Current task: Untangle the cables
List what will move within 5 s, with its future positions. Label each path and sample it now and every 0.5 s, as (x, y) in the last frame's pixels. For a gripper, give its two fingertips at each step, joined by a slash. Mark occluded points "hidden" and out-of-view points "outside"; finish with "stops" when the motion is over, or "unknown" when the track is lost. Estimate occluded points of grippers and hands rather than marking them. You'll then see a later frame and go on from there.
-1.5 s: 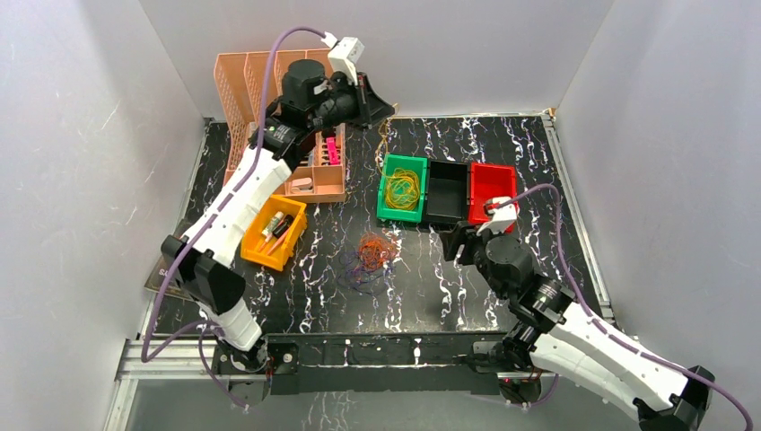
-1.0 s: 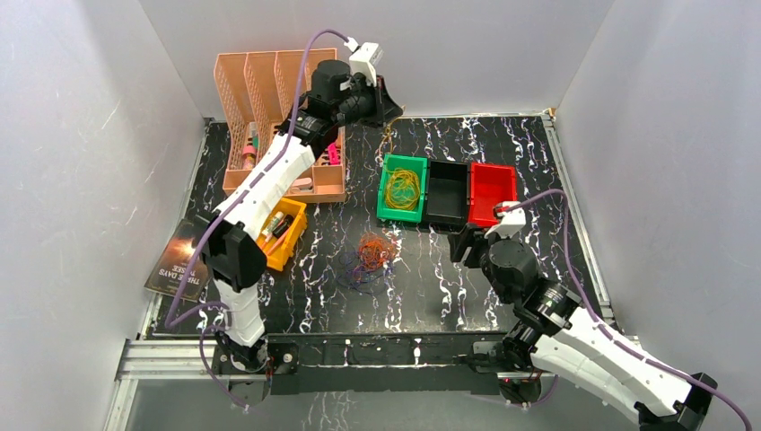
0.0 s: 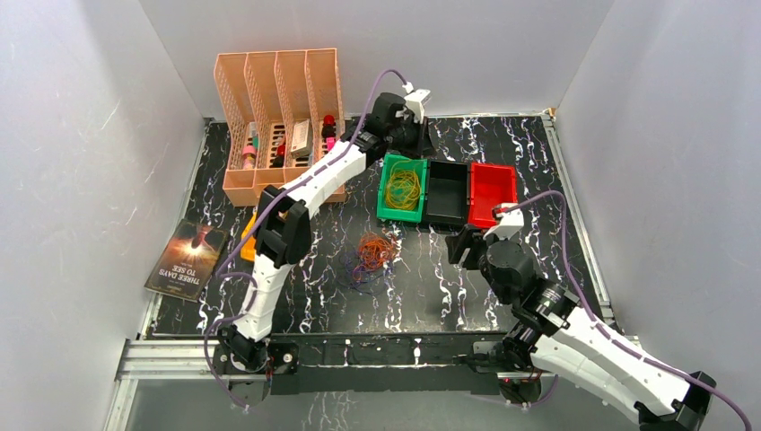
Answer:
purple cable: (365, 270) (365, 270) (365, 270) (365, 270) (365, 270) (365, 270) (365, 270) (365, 270) (362, 267) (357, 245) (358, 235)
robot's left gripper: (434, 152)/(435, 153) (413, 176)/(414, 177) (408, 168)/(410, 169) (401, 163)/(413, 167) (365, 161)/(382, 166) (334, 222)/(356, 226) (329, 242)/(352, 249) (335, 255)/(352, 262) (347, 250)/(349, 250) (347, 225)/(349, 225) (348, 219)/(349, 220)
robot's right gripper: (447, 237)/(470, 237) (448, 240)/(471, 240) (446, 242)/(469, 241) (445, 242)/(468, 242) (434, 245)/(459, 241) (412, 252)/(436, 245) (407, 251)/(430, 244) (407, 251)/(430, 244) (407, 250)/(430, 243) (384, 239)/(404, 225) (365, 225)/(382, 206)

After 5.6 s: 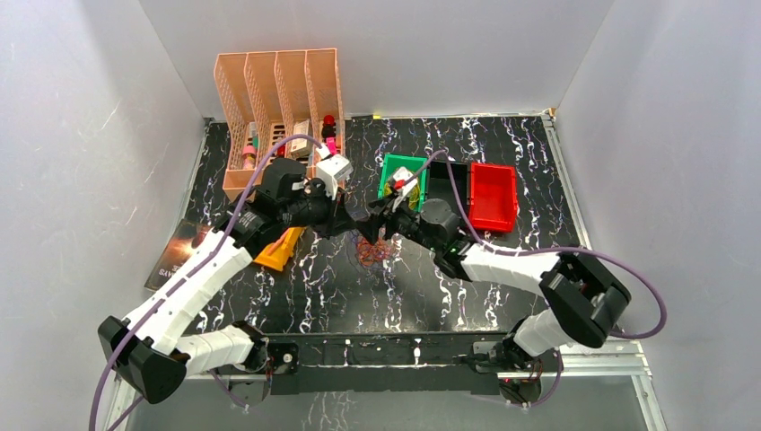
purple cable: (361, 233) (359, 220) (355, 206) (352, 185) (349, 160) (348, 156) (347, 148) (347, 135) (340, 116) (311, 86) (324, 97)
orange cable: (375, 249) (376, 249) (380, 248) (387, 248) (388, 245) (378, 245) (382, 246) (386, 256) (394, 266) (397, 271) (396, 272)
robot's left gripper: (355, 224)/(356, 225) (346, 205)/(348, 206) (338, 182)/(340, 183) (323, 144)/(325, 145) (330, 119)/(332, 120) (334, 118)/(336, 119) (331, 108)/(333, 109) (328, 89)/(330, 90) (318, 65)/(320, 66) (281, 12)/(284, 13) (306, 45)/(309, 46)
robot's right gripper: (351, 220)/(368, 203) (365, 248)/(380, 237) (383, 268)/(397, 260) (390, 274)/(403, 266) (392, 266)/(408, 254) (369, 221)/(388, 198) (343, 220)/(352, 206) (374, 270)/(378, 265) (390, 284)/(394, 280) (394, 284)/(394, 284) (392, 263)/(403, 251)

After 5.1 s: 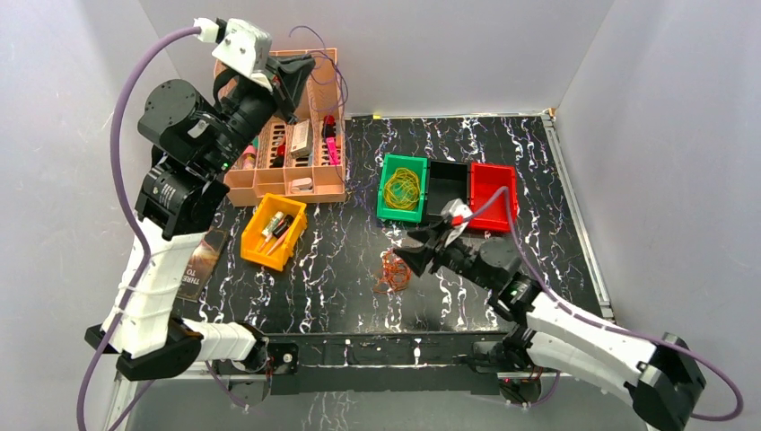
purple cable: (332, 104) (335, 125) (341, 130) (347, 135) (340, 141) (371, 186) (416, 243) (410, 245) stops
robot's left gripper: (311, 56)/(314, 57) (318, 81)/(320, 83) (323, 83)/(325, 85) (327, 88)/(329, 90) (316, 103)/(318, 104) (295, 134)/(297, 135) (299, 169)/(329, 180) (328, 180)/(355, 198) (351, 176)/(374, 198) (335, 174)/(359, 196) (384, 199)/(404, 221)
robot's right gripper: (393, 249)/(406, 233) (383, 199)/(398, 184) (356, 169)/(369, 156) (344, 163)/(352, 156) (355, 166)/(355, 166) (389, 170)/(389, 170) (417, 197)/(417, 197) (413, 193)/(413, 193) (401, 177)/(401, 177) (412, 177)/(412, 177) (403, 180)/(403, 180)

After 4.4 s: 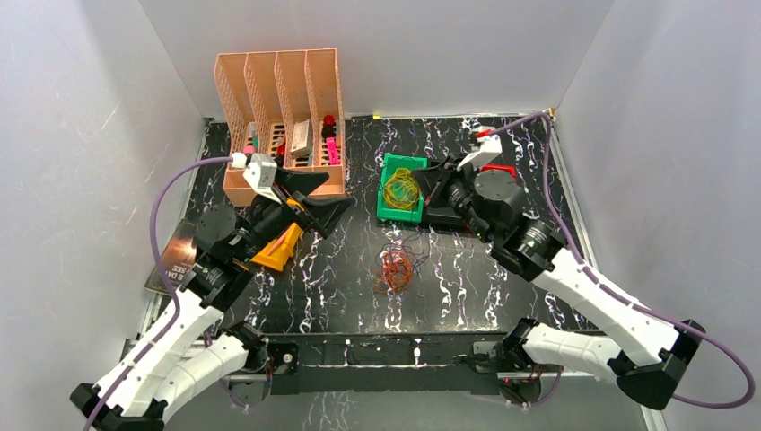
purple cable: (408, 244) (406, 244) (404, 243) (402, 236) (400, 223) (393, 178) (424, 136) (494, 114) (581, 88) (661, 148) (527, 119)
robot's left gripper: (330, 173)/(355, 195) (371, 195)/(392, 217) (392, 196)/(411, 215) (403, 203)/(412, 211) (410, 227)/(413, 230) (407, 257)/(408, 258) (391, 278)/(392, 278) (384, 283)/(385, 283) (383, 285)/(384, 285) (385, 284)/(386, 284) (379, 284)/(380, 284)
robot's right gripper: (414, 171)/(414, 171) (407, 179)/(407, 179) (395, 179)/(395, 179) (387, 177)/(387, 177) (393, 150)/(393, 150) (408, 121)/(408, 121) (454, 89)/(454, 89) (541, 63)/(541, 63) (647, 44)/(647, 44) (737, 48)/(737, 48) (517, 53)/(517, 53)

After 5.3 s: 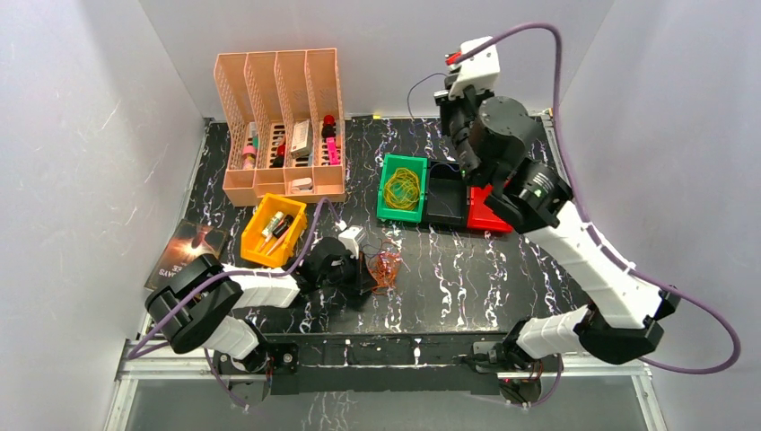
purple cable: (436, 133) (446, 138) (453, 127) (454, 102) (451, 139) (448, 167) (447, 178) (446, 182) stops
robot's right gripper: (452, 84)/(452, 84) (472, 94)/(472, 94) (469, 84)/(469, 84) (477, 56)/(477, 56) (467, 109)/(467, 109) (466, 135)/(466, 135) (466, 148)/(466, 148) (456, 160)/(456, 160) (454, 176)/(454, 176) (442, 173)/(442, 173) (431, 171)/(431, 171)

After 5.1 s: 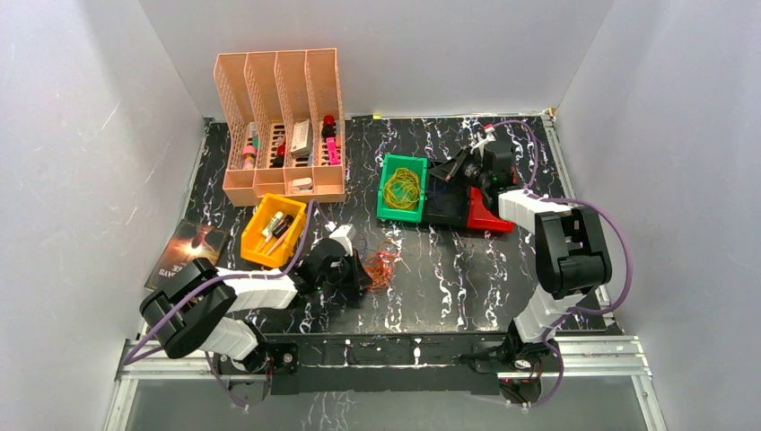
robot's right gripper: (432, 170)/(432, 170) (441, 175)/(441, 175) (462, 173)/(462, 173) (470, 167)/(470, 167) (460, 178)/(460, 178) (451, 183)/(451, 183) (451, 176)/(454, 176) (446, 159)/(457, 158) (431, 166)/(444, 165) (434, 181)/(443, 180) (436, 176)/(447, 176)

